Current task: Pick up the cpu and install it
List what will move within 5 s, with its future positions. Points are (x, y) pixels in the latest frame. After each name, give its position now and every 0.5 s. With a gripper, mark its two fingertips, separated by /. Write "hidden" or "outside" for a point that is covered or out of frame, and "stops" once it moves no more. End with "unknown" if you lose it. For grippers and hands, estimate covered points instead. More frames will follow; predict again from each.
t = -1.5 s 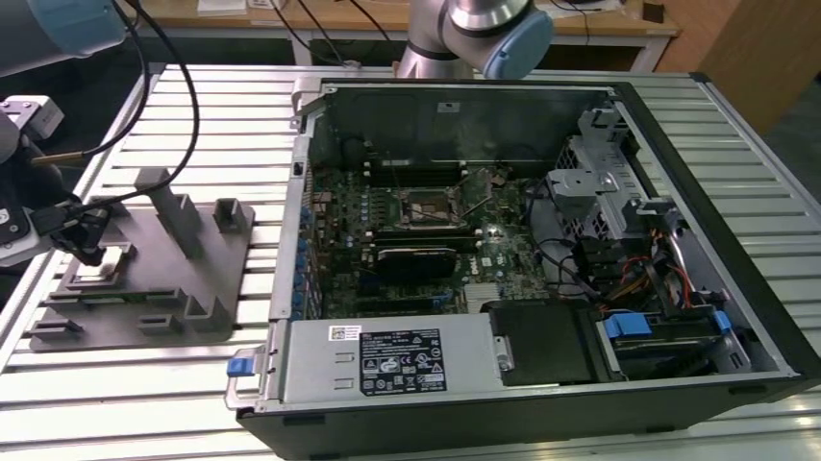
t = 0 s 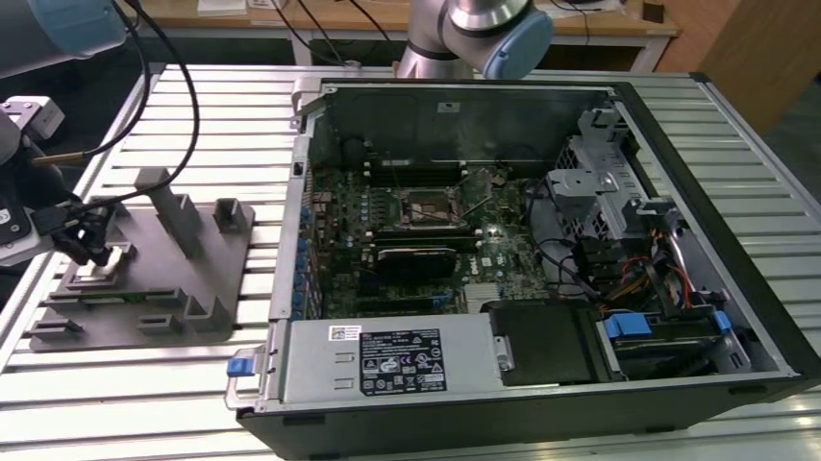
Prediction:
gripper: (108, 265)/(96, 265) (116, 264)/(86, 265) (121, 264)/(80, 264) (121, 264)/(81, 264) (123, 265)/(82, 265) stops

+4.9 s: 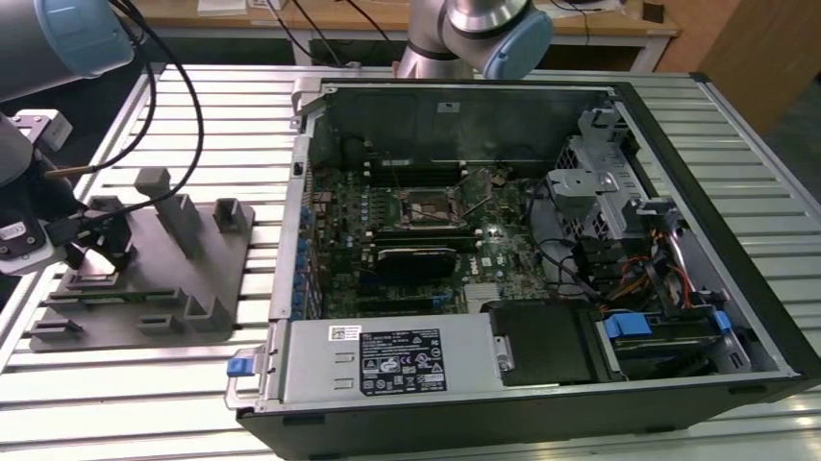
silver square CPU: (99, 265) (99, 265) (99, 265) (99, 265) (99, 265) (97, 263) (95, 260) (91, 256) (83, 248) (77, 242) (70, 234)
gripper: (128, 268)/(88, 269) (128, 268)/(88, 269) (126, 268)/(91, 269) (126, 268)/(91, 269) (126, 268)/(90, 268) (123, 264)/(86, 265) (122, 263)/(85, 264) (119, 260)/(82, 261) (115, 256)/(78, 256) (110, 249)/(71, 250) (103, 242)/(64, 242)

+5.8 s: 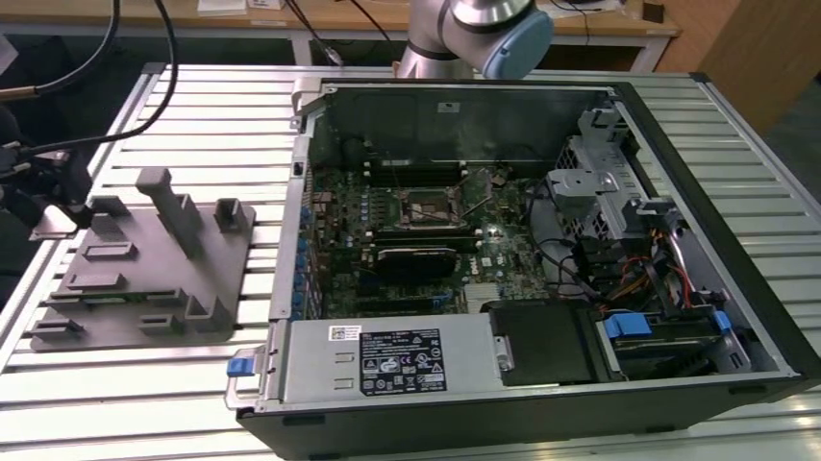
silver square CPU: (58, 222) (48, 212) (39, 203) (28, 192) (17, 181) (10, 174) hidden hidden hidden (1, 141) (14, 140)
gripper: (91, 228)/(50, 229) (84, 219)/(42, 220) (75, 209)/(32, 210) (66, 198)/(21, 199) (56, 187)/(10, 187) (46, 174)/outside (29, 154)/outside (22, 145)/outside (22, 145)/outside (28, 145)/outside (42, 145)/outside

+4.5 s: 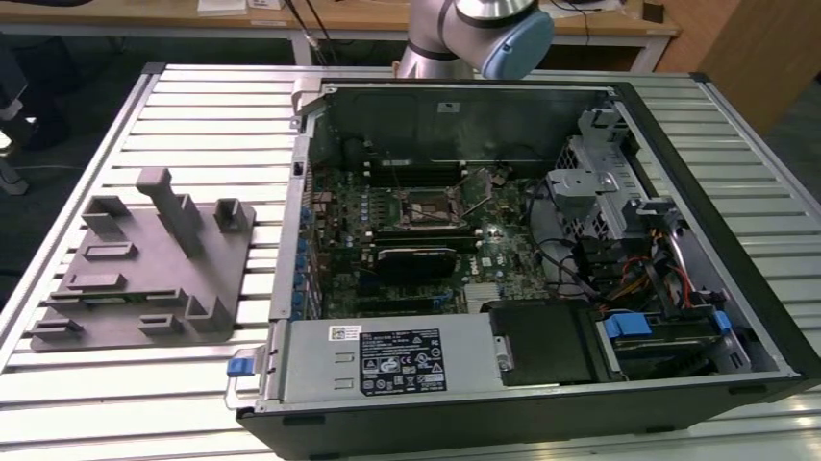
silver square CPU: (1, 141) (14, 140) (28, 139) (41, 138) (55, 137) (72, 137) (89, 137) (106, 136) (123, 136) (147, 135) (170, 135)
gripper: (28, 145)/outside (42, 145)/outside (60, 144)/(10, 146) (78, 144)/(28, 145) (97, 144)/(47, 145) (112, 144)/(63, 145) (127, 143)/(78, 145) (142, 143)/(93, 145) (160, 143)/(110, 144) (179, 143)/(131, 144) (201, 143)/(152, 144)

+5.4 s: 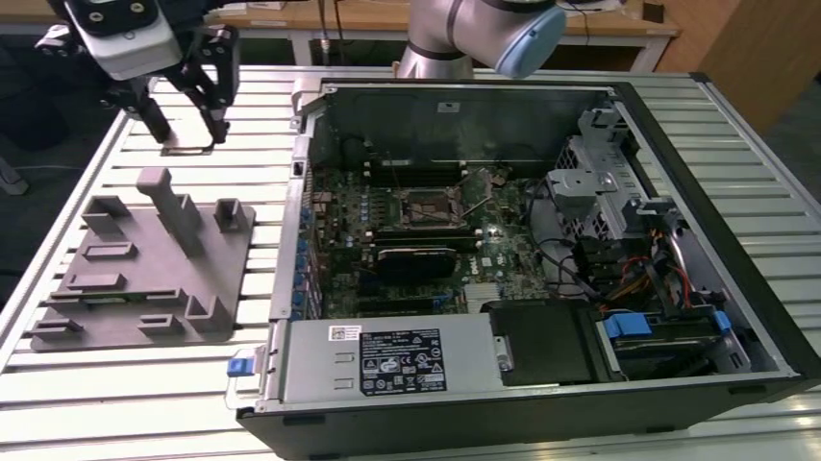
silver square CPU: (189, 134) (210, 134) (229, 134) (250, 134) (272, 134) (294, 134) (316, 133) (340, 133) (363, 133) (374, 134) (385, 137)
gripper: (218, 142)/(170, 143) (240, 142)/(192, 143) (261, 142)/(213, 143) (282, 142)/(235, 142) (303, 141)/(256, 142) (324, 141)/(277, 142) (344, 141)/(298, 142) (365, 141)/(319, 141) (385, 140)/(339, 141) (399, 141)/(354, 141) (409, 143)/(363, 143)

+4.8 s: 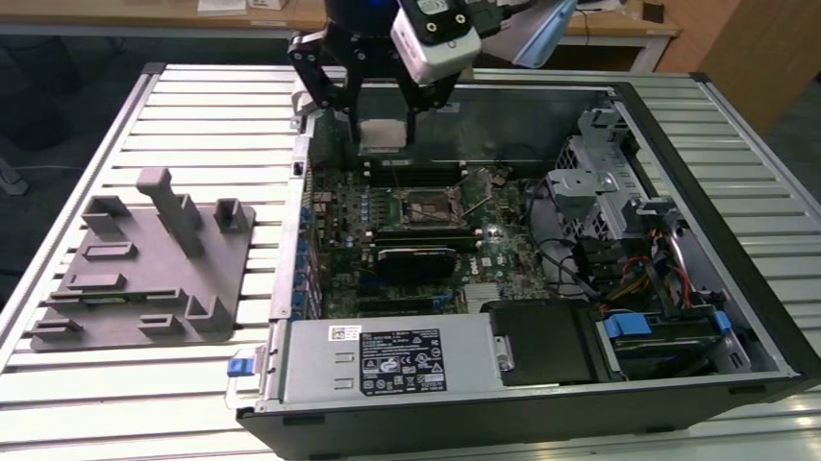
silver square CPU: (382, 134) (389, 140) (396, 145) (402, 149) (408, 153) (414, 157) (421, 159) (424, 160) (428, 160) (433, 160) (437, 161)
gripper: (406, 141)/(360, 142) (413, 145)/(368, 146) (418, 151)/(374, 151) (424, 157)/(380, 157) (430, 161)/(387, 161) (436, 164)/(394, 164) (441, 165)/(400, 165) (445, 165)/(404, 165) (448, 165)/(408, 165) (451, 165)/(411, 164) (455, 166)/(416, 166)

